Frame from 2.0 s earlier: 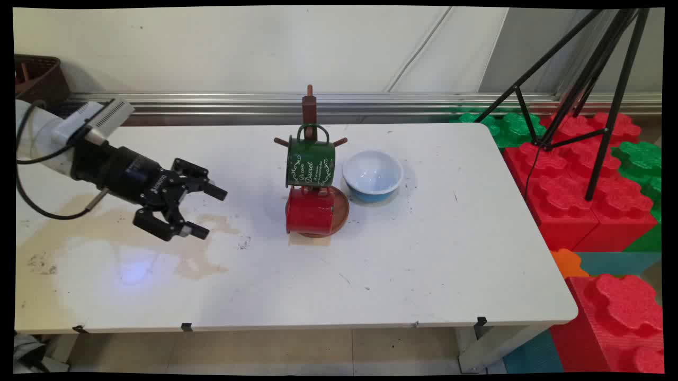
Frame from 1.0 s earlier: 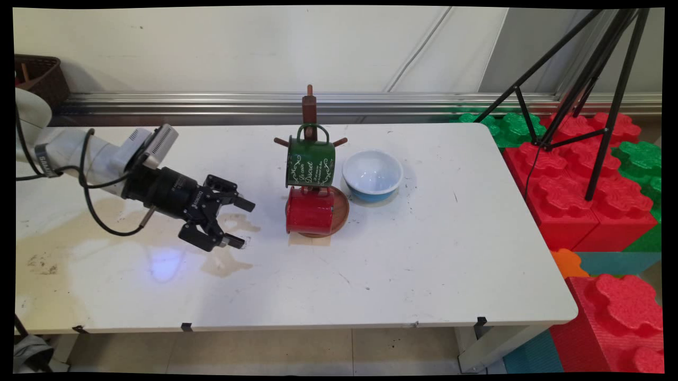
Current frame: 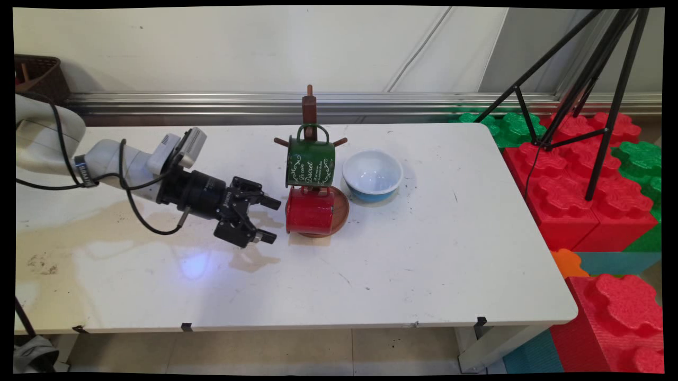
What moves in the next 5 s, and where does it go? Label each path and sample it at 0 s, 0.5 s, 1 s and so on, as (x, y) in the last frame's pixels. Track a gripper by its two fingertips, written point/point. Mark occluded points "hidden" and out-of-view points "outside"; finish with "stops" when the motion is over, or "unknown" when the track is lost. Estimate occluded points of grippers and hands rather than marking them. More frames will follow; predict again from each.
black two-finger gripper: (280, 205)/(275, 239) (285, 204)/(281, 235) (291, 204)/(286, 232) (295, 202)/(291, 228) (297, 202)/(294, 228) (299, 205)/(297, 226) (301, 210)/(299, 224) (303, 216)/(302, 221) (301, 215)/(299, 220) (298, 215)/(297, 221) (293, 219)/(292, 225)

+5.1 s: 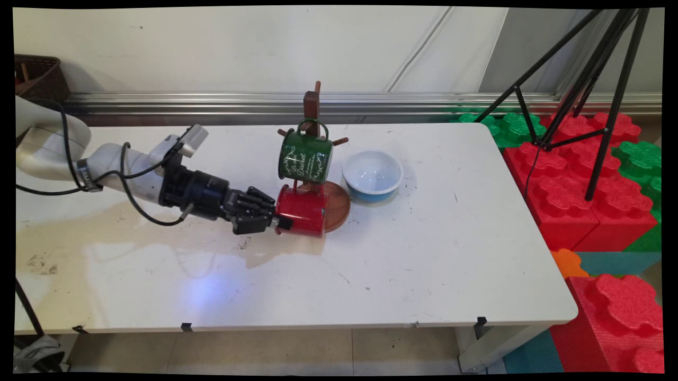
red enamel mug: (300, 211) (291, 220) (276, 227) (249, 231) (219, 236) (193, 231) (179, 224) (172, 217) (166, 210) (164, 213) (166, 217)
black two-finger gripper: (292, 220)/(291, 225) (279, 228)/(277, 234) (262, 235)/(259, 242) (233, 239)/(229, 247) (202, 243)/(198, 251) (175, 240)/(171, 247) (161, 235)/(156, 240) (153, 228)/(149, 233) (147, 221)/(144, 225) (145, 223)/(142, 227) (148, 227)/(145, 231)

